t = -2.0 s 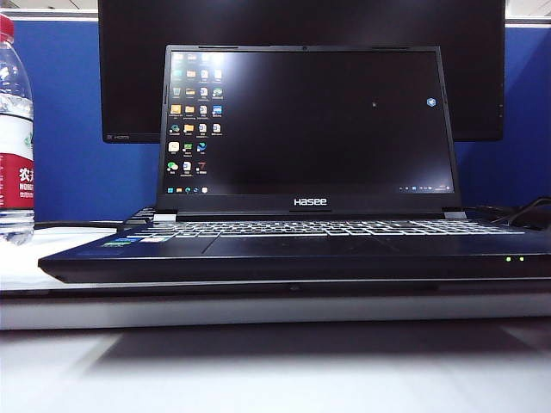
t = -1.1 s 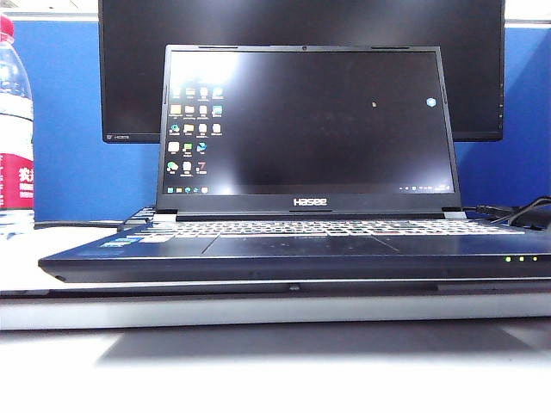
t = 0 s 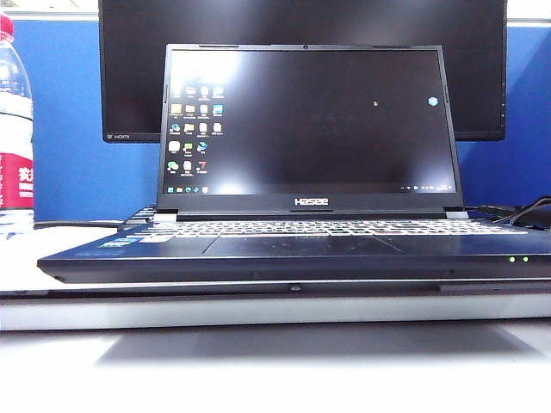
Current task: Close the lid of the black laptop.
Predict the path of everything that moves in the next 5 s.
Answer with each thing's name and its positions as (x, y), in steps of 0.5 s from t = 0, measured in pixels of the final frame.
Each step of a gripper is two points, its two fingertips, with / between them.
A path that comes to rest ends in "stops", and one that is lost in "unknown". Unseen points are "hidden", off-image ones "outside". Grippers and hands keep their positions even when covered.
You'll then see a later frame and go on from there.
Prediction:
robot's left gripper: outside outside outside (88, 5)/(88, 5) (93, 10)/(93, 10) outside outside outside outside (165, 72)/(165, 72) (179, 161)/(179, 161)
robot's right gripper: outside outside outside outside (423, 37)/(463, 43) (480, 37)/(511, 45) (506, 15)/(518, 43) (480, 39)/(482, 72) (466, 38)/(463, 70) (451, 39)/(449, 70) (447, 41)/(445, 71)

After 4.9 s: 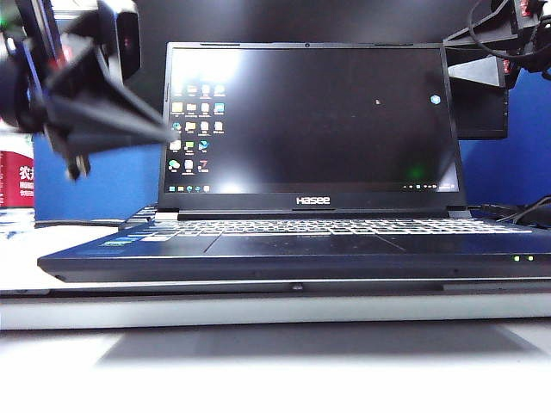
black laptop: (306, 169) (306, 169) (311, 171) (316, 172) (318, 172) stops
robot's left gripper: (177, 139)/(177, 139) (176, 185)/(176, 185) (168, 243)/(168, 243) (176, 249)/(176, 249) (177, 251)/(177, 251) (180, 249)/(180, 249) (183, 248)/(183, 248) (185, 237)/(185, 237) stops
robot's right gripper: (449, 42)/(446, 72) (437, 45)/(434, 75) (437, 37)/(433, 67) (435, 47)/(433, 59) (438, 52)/(438, 54) (439, 50)/(437, 55) (436, 44)/(433, 57) (436, 39)/(433, 53) (455, 33)/(453, 49) (458, 33)/(455, 48) (458, 36)/(457, 40)

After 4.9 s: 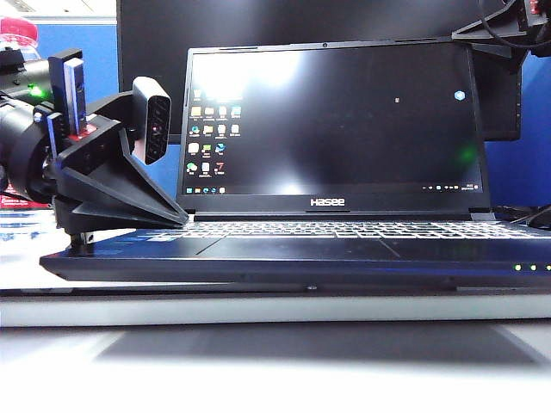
black laptop: (324, 170) (306, 172) (297, 173) (295, 169) (295, 165) (294, 167) (289, 165) (285, 160) (290, 155) (298, 150) (300, 150)
robot's left gripper: (185, 239)/(185, 239) (185, 245)/(185, 245) (186, 248)/(186, 248) (187, 250)/(187, 250) (188, 248)/(188, 248) (188, 248)/(188, 248) (186, 250)/(186, 250) (188, 248)/(188, 248) (187, 247)/(187, 247) (199, 242)/(199, 242) (200, 242)/(200, 242)
robot's right gripper: (458, 36)/(457, 40) (446, 35)/(445, 39) (430, 30)/(429, 33) (425, 22)/(425, 27) (426, 11)/(425, 16) (431, 18)/(430, 23) (427, 16)/(426, 21) (430, 6)/(428, 12) (433, 5)/(431, 12) (426, 11)/(415, 52) outside

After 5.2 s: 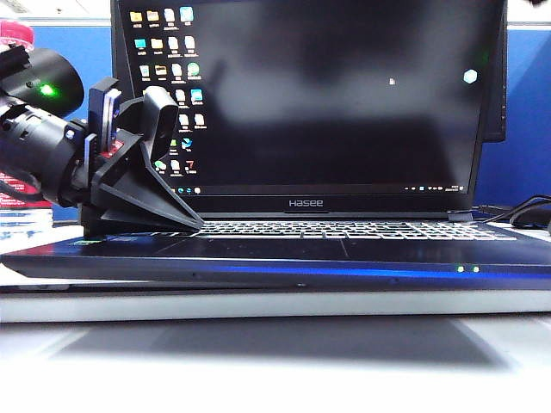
black laptop: (301, 150) (301, 150) (301, 150) (301, 149) (301, 148) (302, 145) (308, 145) (322, 144) stops
robot's left gripper: (200, 242)/(200, 242) (200, 242)/(200, 242) (200, 242)/(200, 242) (200, 242)/(200, 242) (200, 242)/(200, 242) (200, 242)/(200, 242) (203, 229)/(203, 229) (206, 204)/(206, 204) (207, 215)/(207, 215) (216, 218)/(216, 218) (216, 202)/(216, 202)
robot's right gripper: outside outside outside outside outside (413, 14)/(413, 15) (413, 17)/(413, 18) (412, 15)/(411, 16) outside outside outside

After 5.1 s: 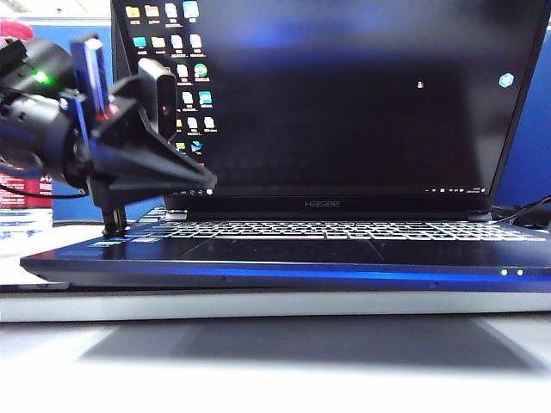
robot's left gripper: (216, 186)/(216, 186) (210, 140)/(210, 140) (193, 92)/(193, 92) outside outside (135, 175)/(135, 175) (181, 282)/(181, 282) (261, 244)/(261, 244) (306, 288)/(306, 288) (326, 266)/(326, 266) (313, 281)/(313, 281)
robot's right gripper: outside outside outside outside outside outside outside outside outside/(331, 0) (323, 13)/(324, 14) (322, 13)/(322, 14)

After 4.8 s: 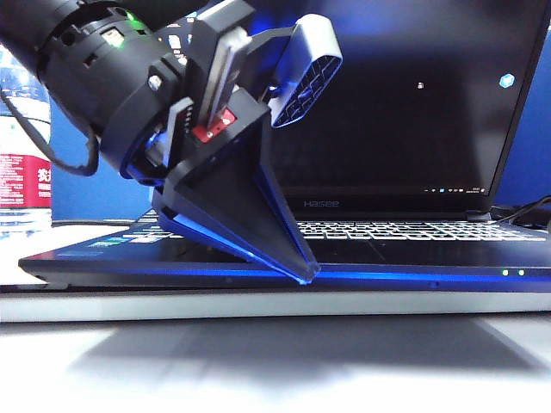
robot's left gripper: (318, 277)/(318, 277) (317, 281)/(317, 281) (308, 290)/(308, 290) (320, 281)/(320, 281) (319, 280)/(319, 280) (318, 280)/(318, 280) (319, 280)/(319, 280) (319, 280)/(319, 280) (377, 227)/(377, 227) (397, 220)/(397, 220) (354, 312)/(354, 312)
robot's right gripper: (322, 13)/(322, 14) (323, 14)/(323, 15) (303, 5)/(303, 6) (298, 20)/(299, 21) (304, 23)/(305, 25) (300, 31)/(300, 32) (314, 48)/(314, 50) (330, 63)/(331, 64) stops

